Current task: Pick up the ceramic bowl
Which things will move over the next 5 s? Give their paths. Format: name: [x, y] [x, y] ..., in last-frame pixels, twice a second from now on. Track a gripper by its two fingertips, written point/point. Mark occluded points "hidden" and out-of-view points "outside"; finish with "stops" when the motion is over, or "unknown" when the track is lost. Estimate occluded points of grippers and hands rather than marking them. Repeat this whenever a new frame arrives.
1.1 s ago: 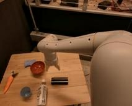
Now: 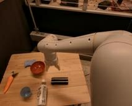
robot's right gripper: [46, 70]/[59, 68] [46, 70]/[59, 68] [46, 70]/[59, 68] [46, 70]/[59, 68] [39, 63]/[51, 60] [36, 60]/[47, 57] [39, 63]/[50, 59] [42, 68]/[52, 64] [42, 67]/[49, 65] [45, 67]/[46, 67] [43, 65]/[44, 64]

